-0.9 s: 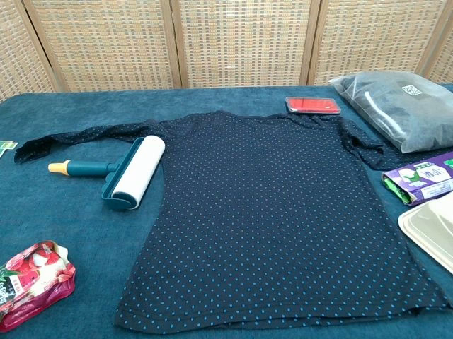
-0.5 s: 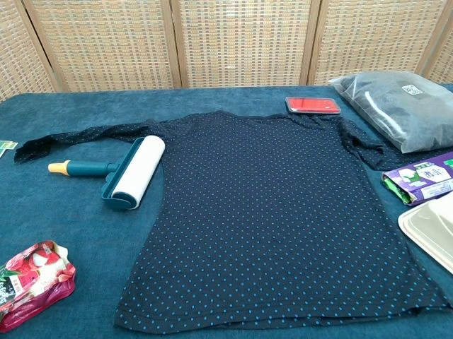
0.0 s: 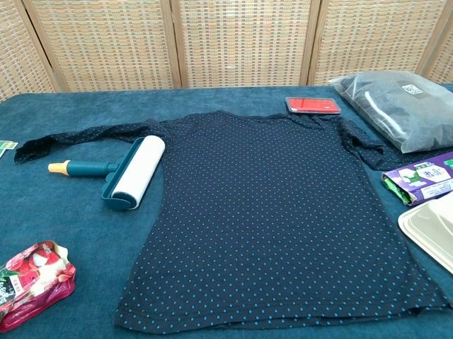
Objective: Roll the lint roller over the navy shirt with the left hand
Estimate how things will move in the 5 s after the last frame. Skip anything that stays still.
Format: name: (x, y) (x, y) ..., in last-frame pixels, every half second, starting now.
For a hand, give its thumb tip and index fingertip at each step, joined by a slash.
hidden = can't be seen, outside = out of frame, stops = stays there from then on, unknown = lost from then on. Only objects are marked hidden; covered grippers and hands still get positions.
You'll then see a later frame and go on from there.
teal and white lint roller: (120, 172) (120, 172) (120, 172) (120, 172) (120, 172) (120, 172) (120, 172) (121, 173) (127, 154) (148, 148) (162, 157)
left robot hand: outside outside (9, 145)/(27, 111) (34, 150)/(49, 123) (73, 165)/(84, 142) (81, 174)/(91, 152) (93, 184)/(101, 161) (93, 182)/(101, 162) (102, 160)/(107, 142) (123, 150)/(129, 131) (136, 155)/(143, 137)

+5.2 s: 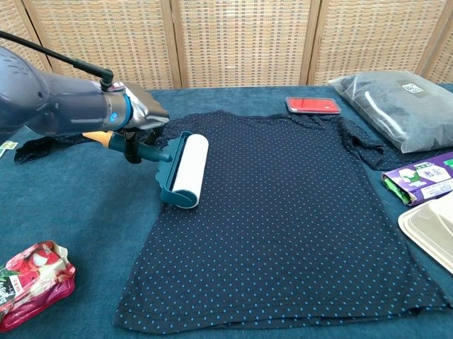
teal and white lint roller: (165, 164) (196, 172) (219, 176) (191, 174) (174, 171) (216, 179) (240, 186) (189, 169) (139, 143) (118, 161) (110, 165)
left robot hand: (139, 161)/(147, 143) (169, 173)/(177, 154) (190, 178)/(199, 160) (160, 175)/(168, 156) (142, 171)/(150, 152) (180, 184)/(188, 165) (205, 190)/(213, 170) (157, 174)/(163, 153) (113, 146)/(121, 124) (100, 152)/(120, 111) (79, 153)/(102, 81)

